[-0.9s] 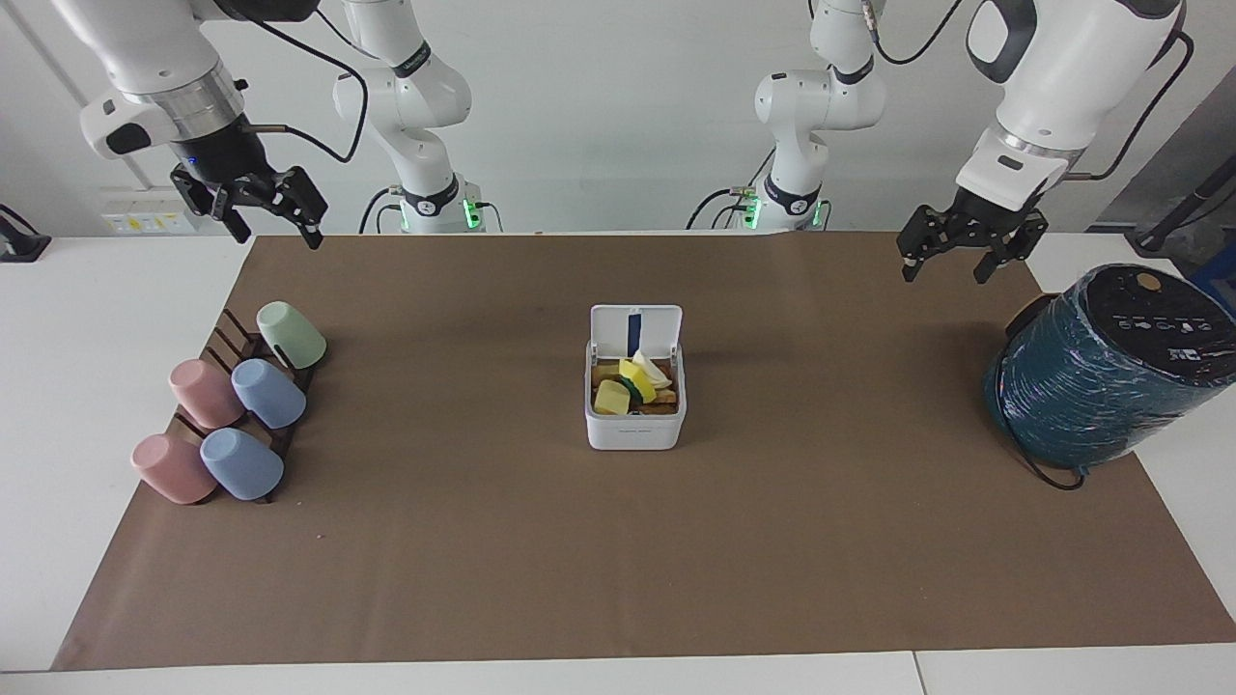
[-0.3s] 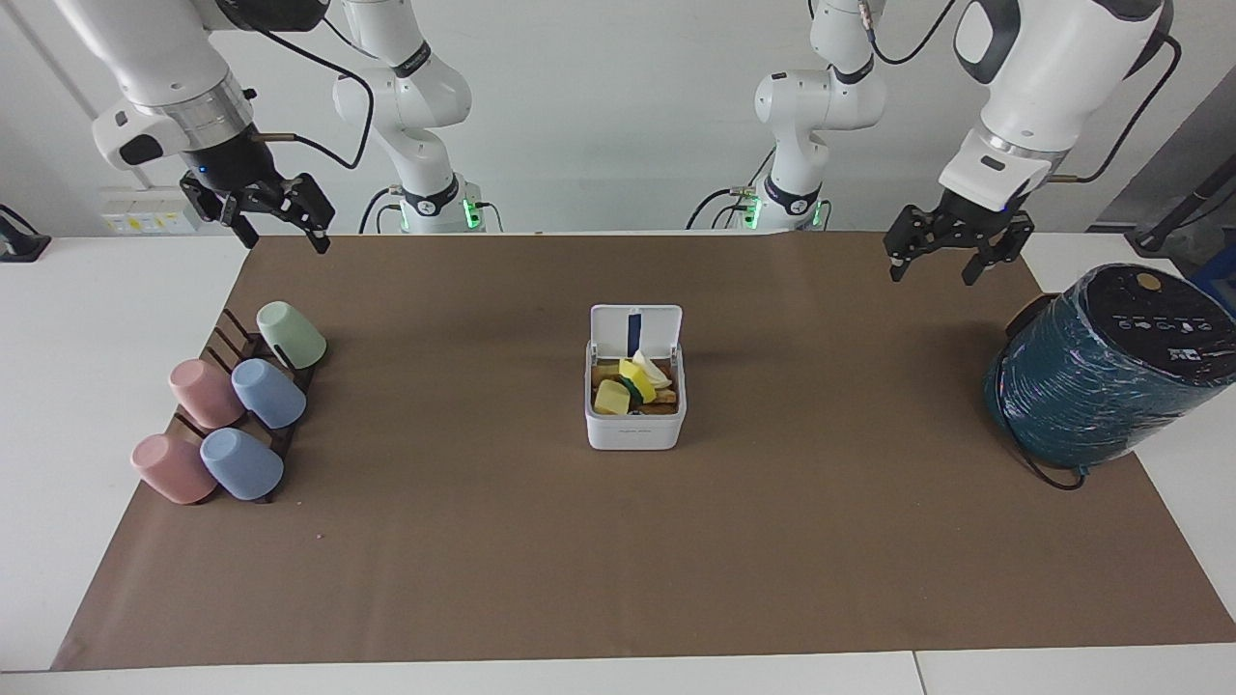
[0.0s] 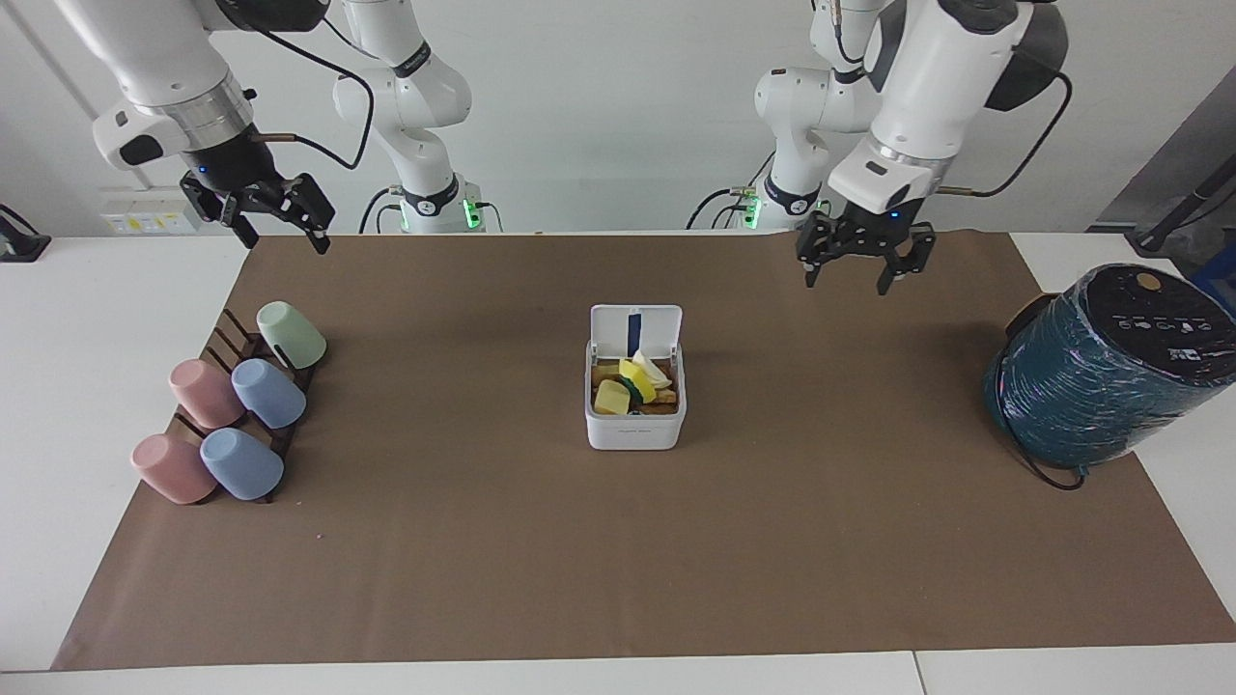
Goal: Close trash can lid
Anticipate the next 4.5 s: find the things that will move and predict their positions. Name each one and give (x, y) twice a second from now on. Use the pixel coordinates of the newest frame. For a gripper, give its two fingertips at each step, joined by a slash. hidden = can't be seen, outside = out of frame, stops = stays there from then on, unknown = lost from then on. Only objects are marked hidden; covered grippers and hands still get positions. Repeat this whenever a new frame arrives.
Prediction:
white trash can lid: (635, 330) (635, 330) (635, 331) (633, 345) (633, 376) stops
robot's left gripper: (816, 282)/(882, 289) (688, 269)/(746, 276) (636, 298)/(652, 300) (642, 348)/(642, 348) (629, 391)/(630, 391) (631, 389)/(631, 389) (697, 345)/(705, 345) (775, 324)/(832, 327) (872, 305)/(935, 307) (937, 279)/(1004, 280)

